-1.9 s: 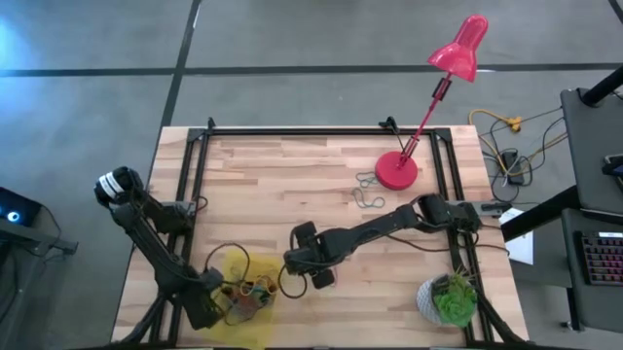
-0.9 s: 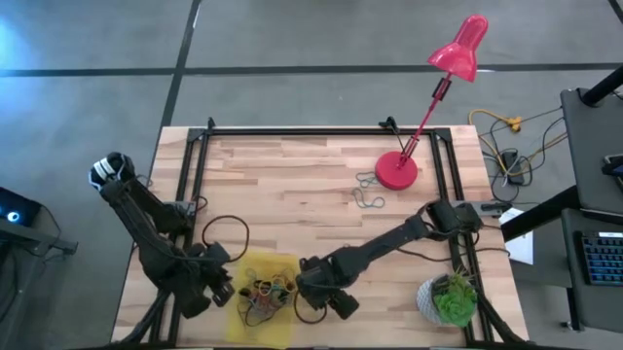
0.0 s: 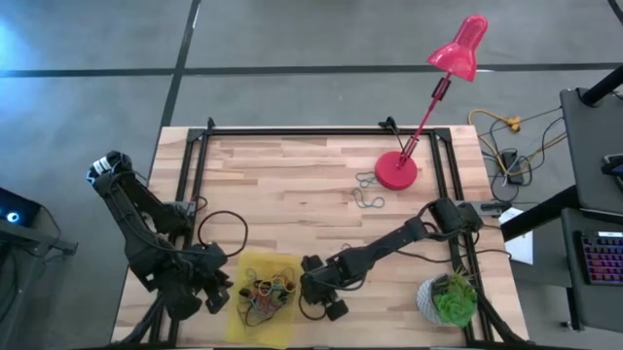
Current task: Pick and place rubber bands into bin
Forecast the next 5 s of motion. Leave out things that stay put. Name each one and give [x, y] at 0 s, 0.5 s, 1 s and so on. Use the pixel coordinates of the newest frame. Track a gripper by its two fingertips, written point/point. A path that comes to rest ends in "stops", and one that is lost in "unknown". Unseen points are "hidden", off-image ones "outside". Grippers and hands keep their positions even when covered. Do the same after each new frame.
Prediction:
robot's left gripper: [230, 279]/[233, 284] [230, 279]/[232, 284] [233, 274]/[236, 279] [238, 269]/[241, 275] [239, 271]/[242, 276] [239, 270]/[241, 275] [238, 268]/[240, 273] [240, 252]/[242, 258] [240, 213]/[242, 220] [249, 208]/[249, 215] [239, 206]/[240, 208]
robot's right gripper: [317, 298]/[315, 294] [319, 294]/[319, 294] [304, 246]/[304, 246] [277, 277]/[277, 277] [298, 276]/[293, 266] [339, 264]/[331, 254] [343, 263]/[336, 252] [341, 265]/[336, 254] [342, 260]/[341, 258] [341, 246]/[341, 246] [345, 246]/[345, 246]

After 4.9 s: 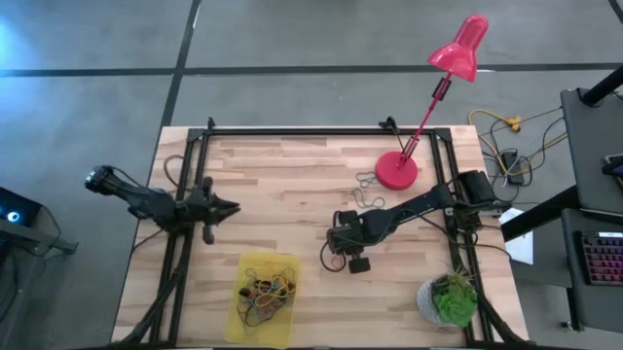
robot's left gripper: [244, 208]/[244, 210] [247, 213]/[247, 214] [246, 201]/[246, 203] [239, 184]/[240, 185] [231, 165]/[232, 166] [236, 169]/[237, 170] [248, 185]/[249, 187] [247, 216]/[246, 217] stops
robot's right gripper: [345, 246]/[345, 246] [345, 245]/[345, 245] [344, 245]/[344, 245] [344, 245]/[344, 245] [344, 244]/[344, 244] [343, 243]/[343, 243] [342, 242]/[342, 242] [342, 242]/[342, 242] [342, 242]/[342, 242] [343, 243]/[343, 243] [309, 240]/[309, 240]

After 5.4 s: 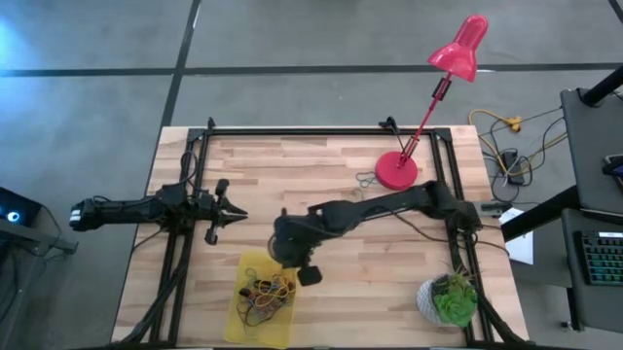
robot's right gripper: [284, 266]/[284, 266] [278, 289]/[277, 289] [300, 253]/[296, 241] [341, 210]/[343, 200] [365, 194]/[366, 184] [373, 179]/[375, 170] [373, 186]/[375, 178] [372, 186]/[373, 180] [366, 189]/[366, 189] [321, 203]/[321, 203] [279, 272]/[279, 272]

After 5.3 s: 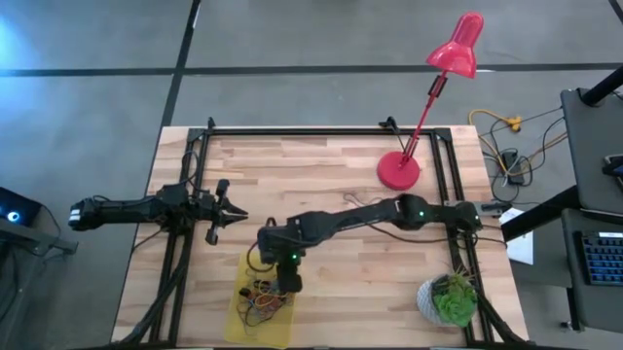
grey-green rubber band: [365, 201] hidden [365, 201] [365, 201] [365, 201] hidden hidden hidden hidden [282, 280] [281, 278]
robot's right gripper: [279, 278]/[279, 278] [300, 254]/[296, 242] [337, 212]/[338, 201] [356, 204]/[357, 193] [367, 211]/[368, 201] [367, 209]/[368, 205] [358, 228]/[358, 228] [304, 223]/[304, 223] [287, 266]/[287, 266] [276, 280]/[276, 280] [287, 279]/[285, 269]

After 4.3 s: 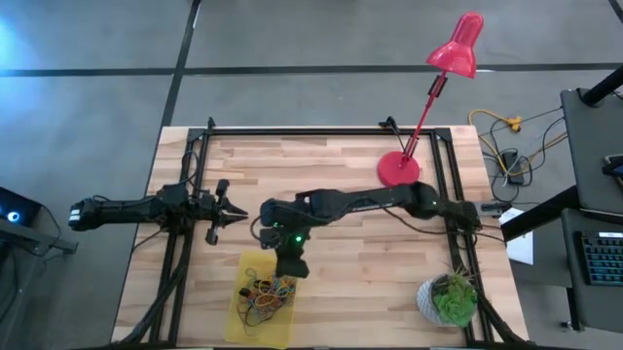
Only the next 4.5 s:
robot's right gripper: [278, 278]/[278, 278] [282, 281]/[282, 276] [300, 270]/[296, 260] [342, 238]/[342, 230] [384, 211]/[386, 205] [396, 206]/[397, 201] [392, 199]/[391, 192] [395, 226]/[392, 220] [400, 222]/[398, 217] [399, 222]/[397, 217]

